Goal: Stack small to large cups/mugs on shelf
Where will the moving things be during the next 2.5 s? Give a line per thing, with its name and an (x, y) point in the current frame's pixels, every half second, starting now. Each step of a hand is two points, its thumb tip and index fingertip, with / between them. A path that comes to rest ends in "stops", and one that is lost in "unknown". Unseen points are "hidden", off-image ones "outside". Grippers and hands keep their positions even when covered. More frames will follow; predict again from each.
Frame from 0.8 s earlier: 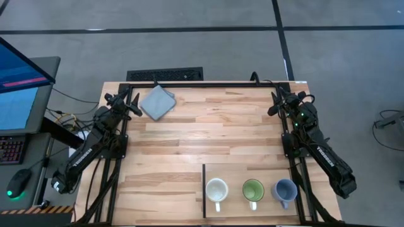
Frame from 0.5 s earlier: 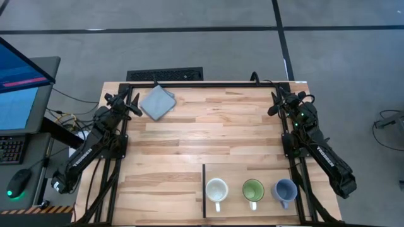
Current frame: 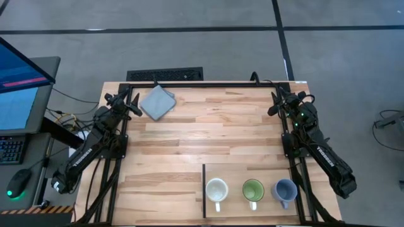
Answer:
human hand: outside outside outside (1, 197)/(13, 189) (5, 188)/(14, 178) (5, 186)/(14, 177)

